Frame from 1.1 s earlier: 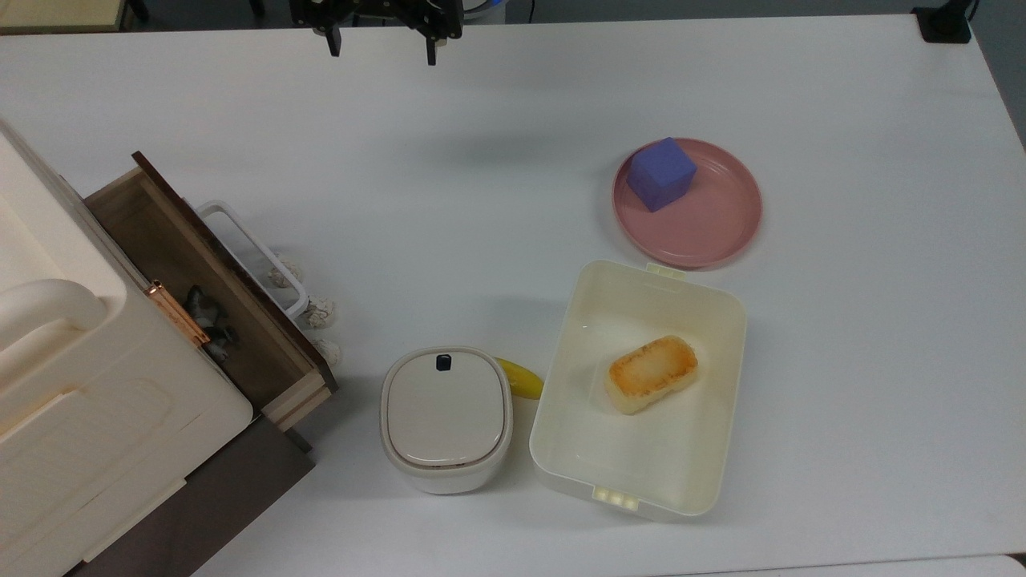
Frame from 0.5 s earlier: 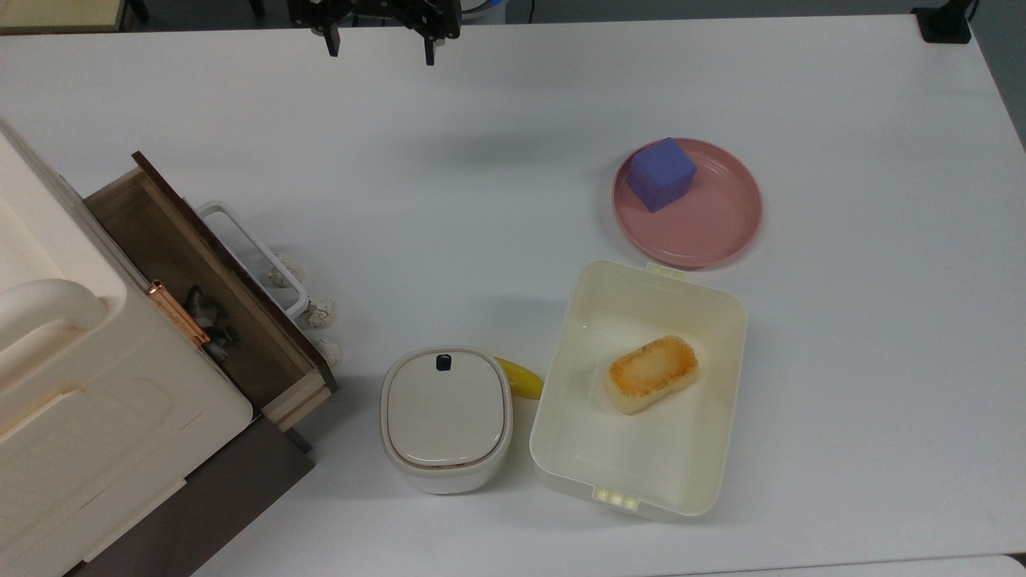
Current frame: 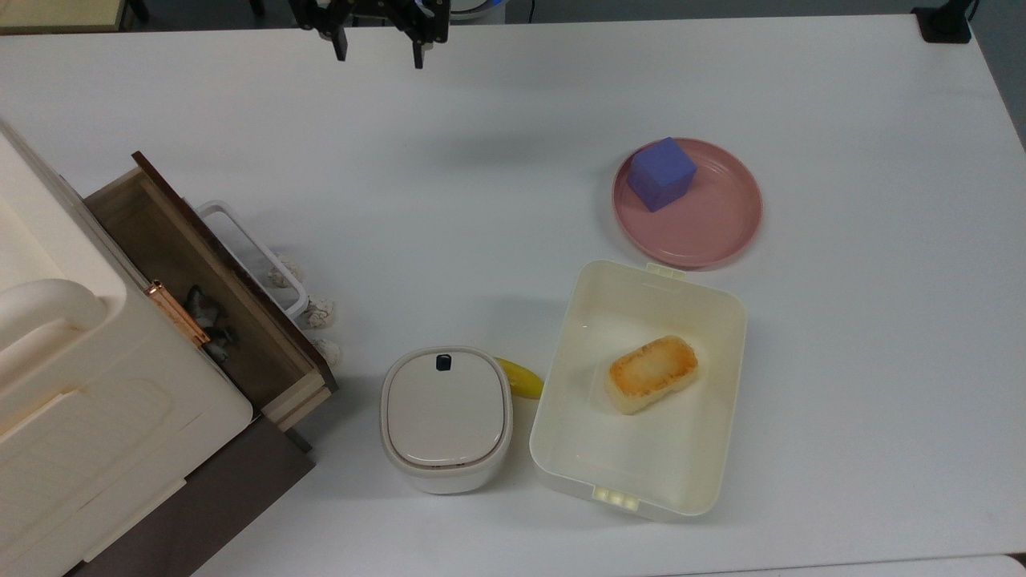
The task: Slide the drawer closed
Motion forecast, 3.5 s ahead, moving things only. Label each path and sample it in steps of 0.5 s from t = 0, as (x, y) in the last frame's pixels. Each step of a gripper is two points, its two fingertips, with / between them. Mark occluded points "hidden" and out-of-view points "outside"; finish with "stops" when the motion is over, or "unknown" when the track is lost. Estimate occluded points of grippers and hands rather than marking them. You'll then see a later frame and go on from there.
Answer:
brown wooden drawer with white handle: (196, 300) (196, 300) (196, 300) (186, 306) (133, 340) stops
gripper: (346, 53)/(418, 60) (372, 104)/(375, 105) (330, 197)/(331, 198) (267, 265)/(268, 266) (212, 292)/(213, 293) (273, 239)/(289, 248) (369, 125)/(435, 136) unknown

